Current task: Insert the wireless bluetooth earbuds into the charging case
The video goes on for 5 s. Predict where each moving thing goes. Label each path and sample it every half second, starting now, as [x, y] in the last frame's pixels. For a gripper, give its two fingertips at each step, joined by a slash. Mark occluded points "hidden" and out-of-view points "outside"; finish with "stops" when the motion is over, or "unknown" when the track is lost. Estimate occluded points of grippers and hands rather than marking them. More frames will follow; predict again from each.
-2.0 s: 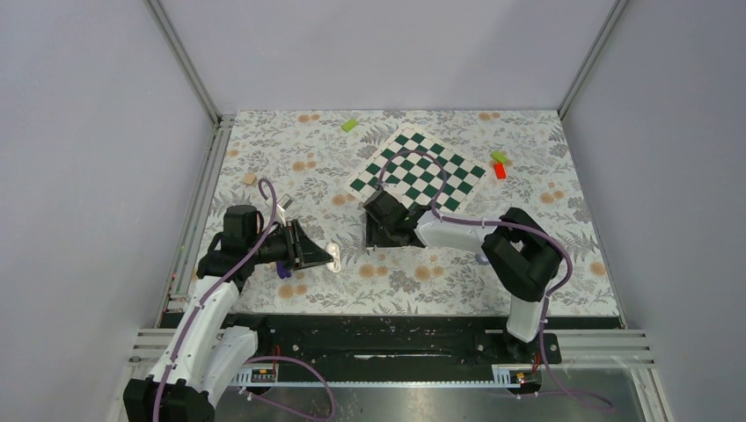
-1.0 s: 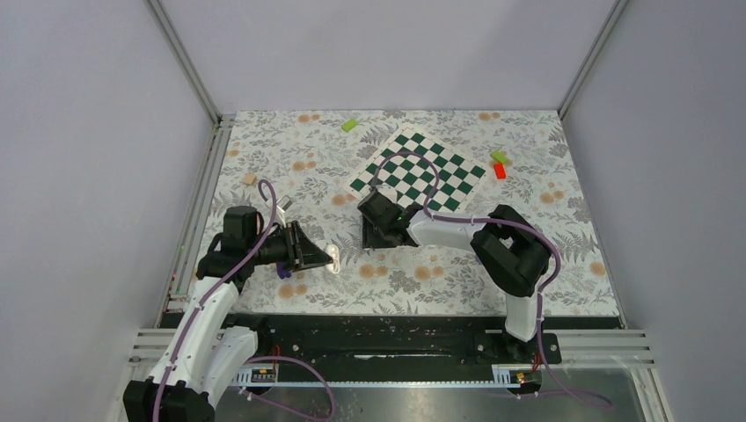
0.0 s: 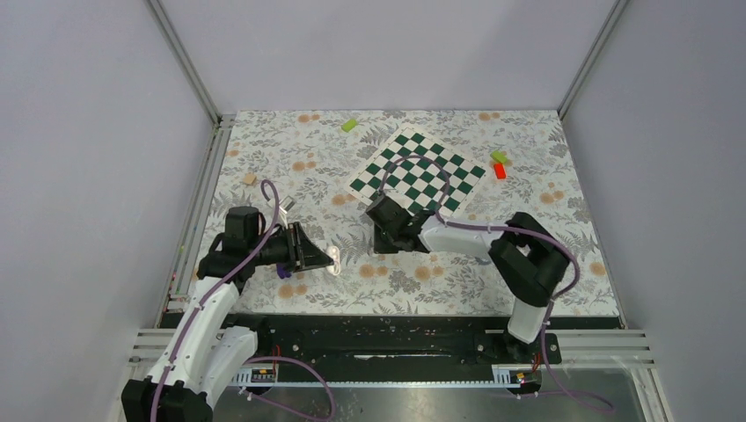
white charging case: [333, 260] [349, 252] [365, 243] [375, 236] stops
white earbud: [377, 253] [391, 244] [405, 235] [404, 229] [394, 226] [381, 223] [377, 224] [377, 226] [377, 228] [375, 230] hidden
robot's left gripper: [330, 262]/[333, 261] [351, 258]/[353, 260] [367, 246]/[369, 250] [372, 235]/[375, 236] stops
robot's right gripper: [376, 247]/[377, 247] [420, 235]/[421, 235] [427, 232]/[427, 231] [407, 229]/[408, 228] [398, 223]/[399, 222] [383, 223]/[384, 222] [380, 221]/[381, 220] [380, 223]/[381, 223] stops

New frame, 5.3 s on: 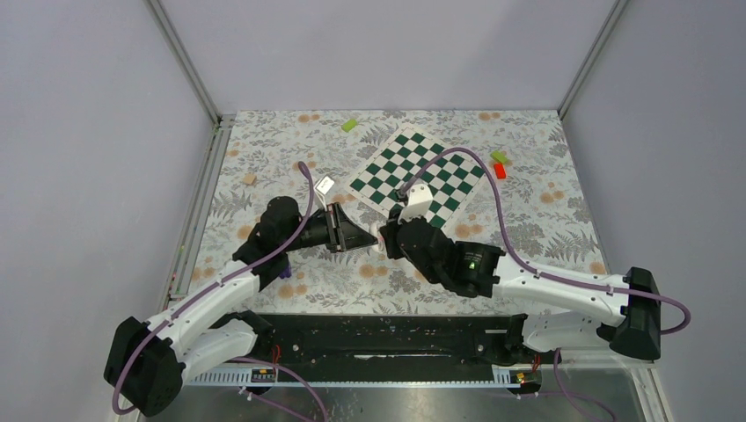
white charging case: [378, 237] [377, 234] [377, 232] [379, 232] [383, 234] [386, 234] [387, 235] [388, 240] [389, 252] [388, 267] [388, 266]
robot's left gripper: [375, 239]/[377, 239] [375, 239]/[378, 238] [376, 238]/[378, 238] [377, 235]/[379, 235] [378, 238]/[380, 238] [383, 234]/[383, 235] [383, 238]/[383, 239] [383, 240]/[383, 241] [384, 257]/[387, 257] [386, 267]/[390, 266] [360, 243]/[386, 241]
robot's right gripper: [382, 228]/[383, 228] [382, 228]/[383, 227] [378, 229]/[383, 228] [380, 230]/[400, 224] [401, 222]/[426, 218] [396, 239]/[411, 242] [389, 230]/[395, 230] [400, 234]/[412, 233] [457, 242]/[488, 251] [461, 253]/[493, 262] [460, 253]/[493, 261]

